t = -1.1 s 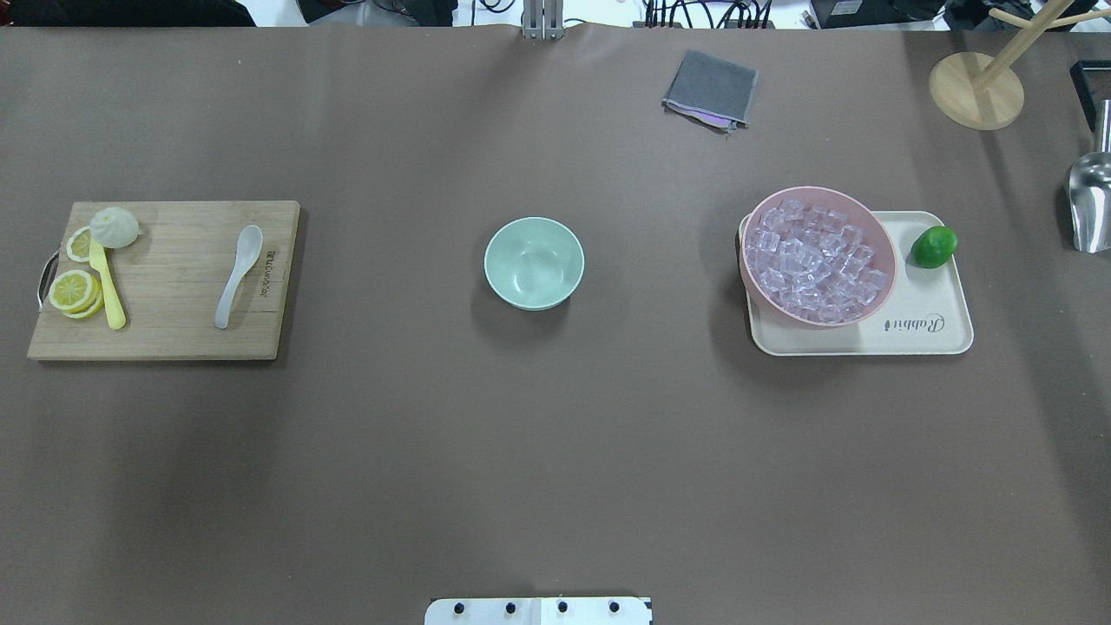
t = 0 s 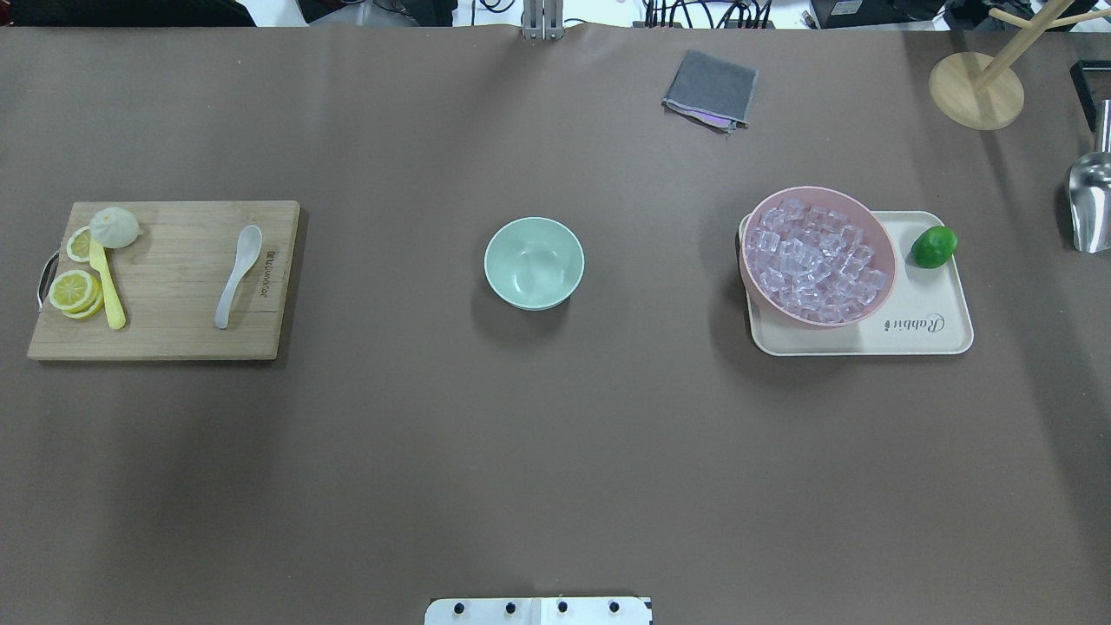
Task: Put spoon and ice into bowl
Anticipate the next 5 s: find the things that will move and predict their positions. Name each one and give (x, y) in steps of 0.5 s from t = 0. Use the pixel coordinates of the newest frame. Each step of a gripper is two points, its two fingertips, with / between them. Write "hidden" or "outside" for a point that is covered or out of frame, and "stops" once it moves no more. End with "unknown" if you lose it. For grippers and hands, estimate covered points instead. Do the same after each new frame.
robot's left gripper: outside outside outside outside outside (19, 147)/(93, 154) (131, 206)/(201, 211) (187, 257)/(250, 266) (204, 273)/(256, 282) (206, 276)/(251, 285) (213, 280)/(246, 286)
robot's right gripper: outside outside outside outside outside outside outside outside (1103, 194)/outside (1082, 188)/outside (1062, 183)/outside

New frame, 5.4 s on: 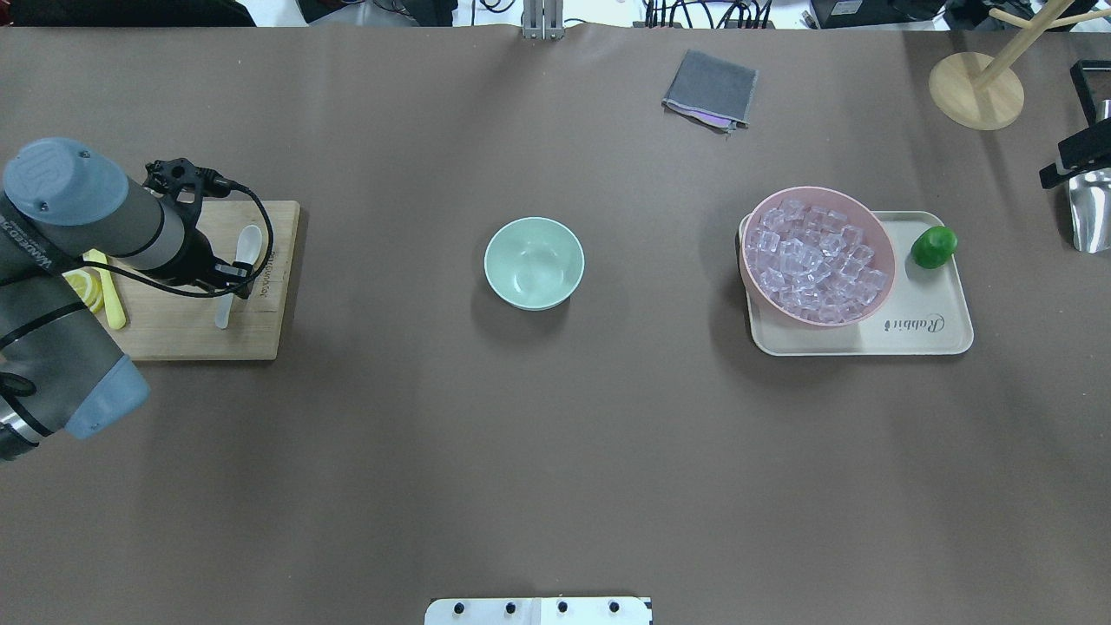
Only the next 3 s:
white ceramic spoon: (240, 273) (240, 273) (247, 263) (267, 239) (287, 214) (297, 205) (299, 203)
robot's left gripper: (214, 284)/(245, 290) (224, 287)/(239, 290) (227, 284)/(238, 286) (247, 253)/(258, 254) (278, 232)/(289, 232) (290, 223)/(302, 223) (291, 222)/(302, 222)
robot's right gripper: (1047, 181)/outside (1039, 179)/(1109, 183) (1038, 177)/(1109, 180) (995, 187)/(1065, 189) (903, 202)/(972, 201) (846, 229)/(912, 222) (790, 229)/(854, 222)

